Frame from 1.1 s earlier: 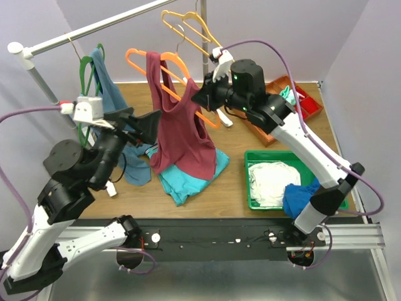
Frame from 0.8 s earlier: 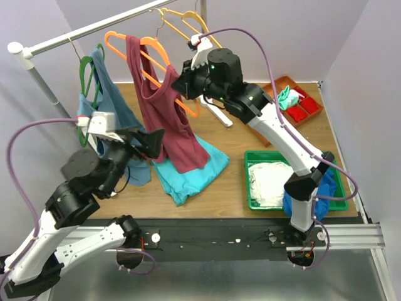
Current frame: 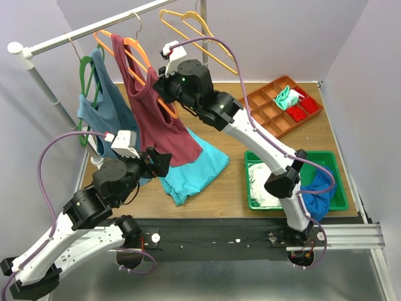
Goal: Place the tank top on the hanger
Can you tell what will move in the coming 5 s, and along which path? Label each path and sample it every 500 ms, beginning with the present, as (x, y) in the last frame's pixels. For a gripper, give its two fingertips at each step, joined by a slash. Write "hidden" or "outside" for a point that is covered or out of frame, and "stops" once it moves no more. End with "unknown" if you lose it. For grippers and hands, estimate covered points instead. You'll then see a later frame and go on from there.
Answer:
maroon tank top: (155, 113) (151, 106) (147, 103) (145, 103) (144, 103) (143, 103) (143, 103) (142, 102) (142, 103) (148, 107) (146, 105)
orange hanger: (137, 66) (133, 60) (127, 56) (124, 58) (122, 57) (120, 56) (119, 56) (117, 57) (117, 60) (128, 68) (128, 68)
robot's right gripper: (155, 85)/(155, 85) (150, 82)/(150, 82) (145, 77)/(145, 77) (142, 81)/(142, 81) (140, 78)/(140, 78) (137, 79)/(137, 79) (136, 80)/(136, 80) (135, 80)/(135, 80) (132, 82)/(134, 80) (128, 79)/(137, 74) (140, 87)/(158, 78)

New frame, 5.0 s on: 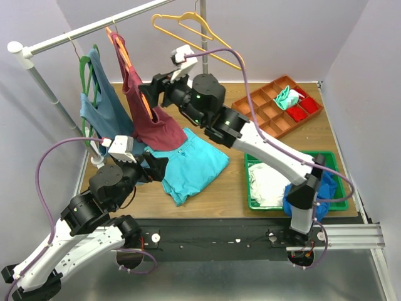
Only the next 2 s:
robot's left gripper: (145, 155)/(167, 157) (152, 135)/(174, 139) (175, 148)/(195, 154) (190, 170)/(209, 176) unknown
robot's right gripper: (139, 86)/(156, 77) (183, 117)/(202, 109) (217, 150)/(234, 147) (227, 166)/(243, 168) unknown

